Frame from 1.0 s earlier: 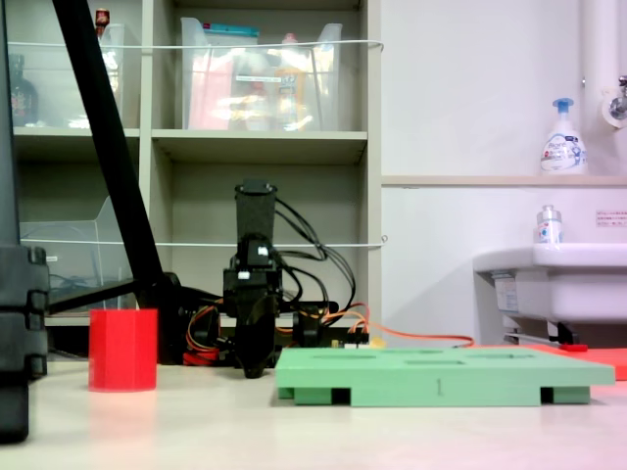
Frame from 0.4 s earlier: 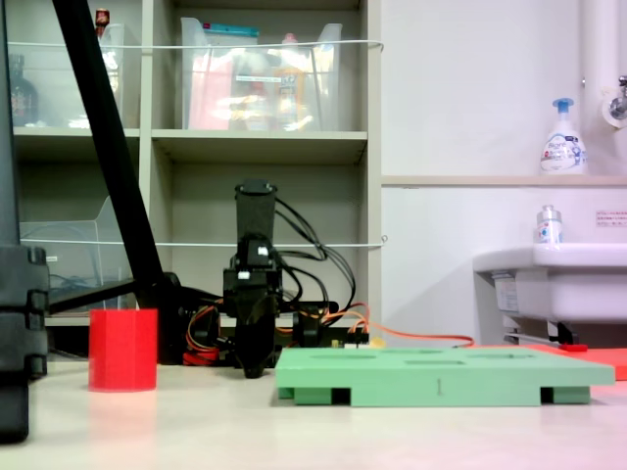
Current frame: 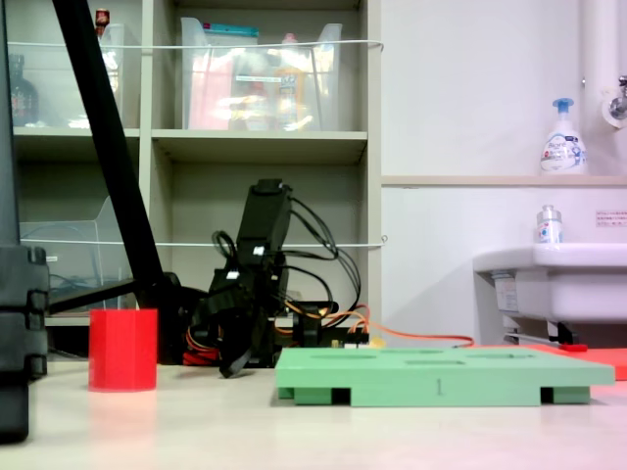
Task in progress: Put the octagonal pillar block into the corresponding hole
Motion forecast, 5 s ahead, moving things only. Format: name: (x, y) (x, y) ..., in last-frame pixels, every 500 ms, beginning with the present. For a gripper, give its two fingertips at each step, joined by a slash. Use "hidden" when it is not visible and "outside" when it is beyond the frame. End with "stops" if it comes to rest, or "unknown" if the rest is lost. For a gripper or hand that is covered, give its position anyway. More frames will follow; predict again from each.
red octagonal pillar block: (122, 350) (122, 350) (122, 350) (122, 350) (122, 350) (128, 348) (155, 332) (263, 282) (372, 289) (391, 306) (411, 322)
black robot gripper: (222, 371)/(228, 376) (148, 297)/(221, 309) (93, 236)/(185, 279) (70, 281)/(171, 320) (72, 322)/(174, 353) (82, 325)/(173, 347) (117, 311)/(196, 328) (233, 263)/(308, 271) (340, 274)/(413, 276) (359, 290)/(432, 293) (378, 305)/(451, 309)

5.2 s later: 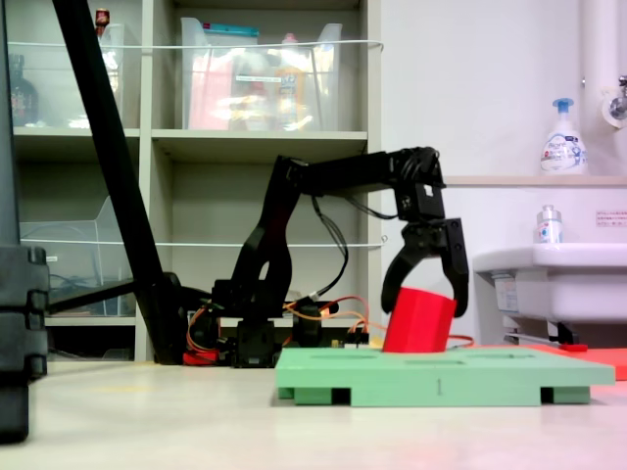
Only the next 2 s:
red octagonal pillar block: (418, 329) (413, 345) stops
black robot gripper: (386, 311)/(458, 316) (363, 290)/(463, 316) (317, 316)/(383, 335) (270, 342)/(302, 354) (233, 363)/(237, 369)

